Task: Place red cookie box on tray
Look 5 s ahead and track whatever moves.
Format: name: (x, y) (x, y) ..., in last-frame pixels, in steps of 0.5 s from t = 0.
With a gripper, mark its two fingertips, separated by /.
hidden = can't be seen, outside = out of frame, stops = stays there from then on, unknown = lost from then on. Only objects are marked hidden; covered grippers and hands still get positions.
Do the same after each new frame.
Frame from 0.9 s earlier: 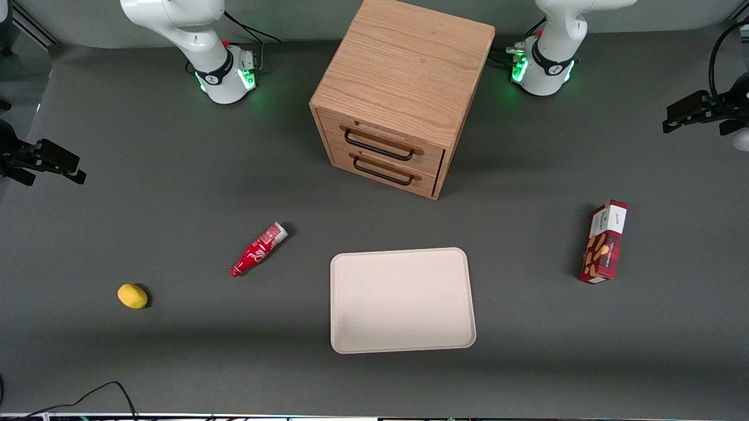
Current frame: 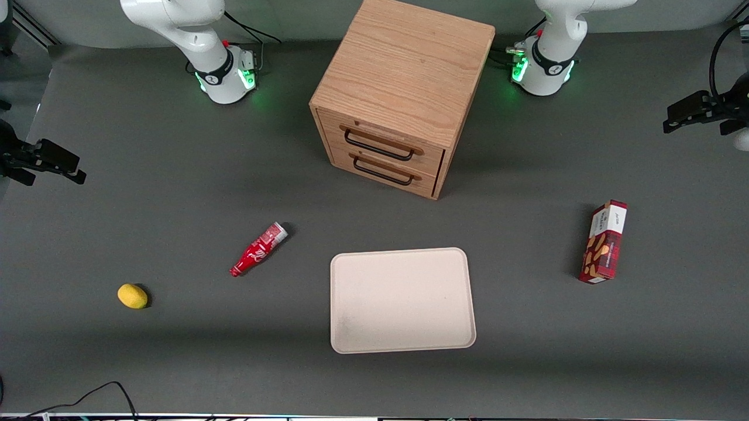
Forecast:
red cookie box: (604, 242) (604, 242) (604, 242) (604, 242) (604, 242) (604, 242) (603, 242) (611, 243) (634, 236) (590, 235) (514, 260)
gripper: (666, 129)/(719, 130) (680, 129)/(734, 130) (708, 155)/outside (651, 213)/(688, 226) (611, 230)/(643, 242) (595, 233)/(625, 244) (600, 238)/(610, 241) (604, 240)/(613, 243) (642, 230)/(651, 234) (583, 223)/(594, 224) (502, 261)/(512, 260)

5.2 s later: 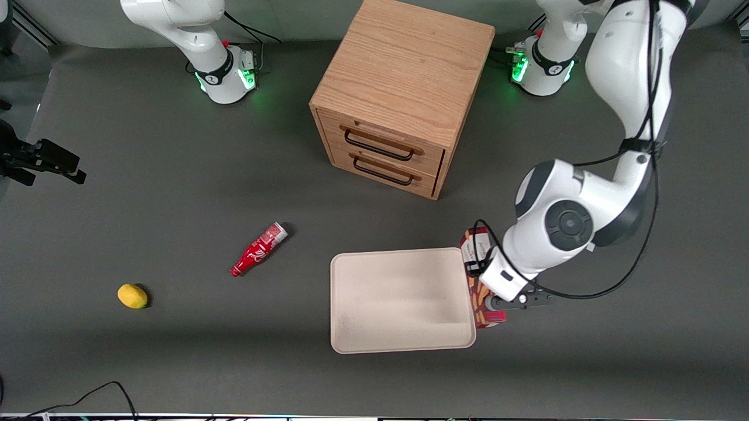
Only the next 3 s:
red cookie box: (483, 278) (475, 282) (467, 286) stops
gripper: (477, 275)/(486, 274) (456, 285)/(464, 285) (458, 285)/(466, 285) (451, 289)/(479, 288) (497, 284)/(536, 278) (606, 227)/(654, 222) (655, 144)/(705, 142)

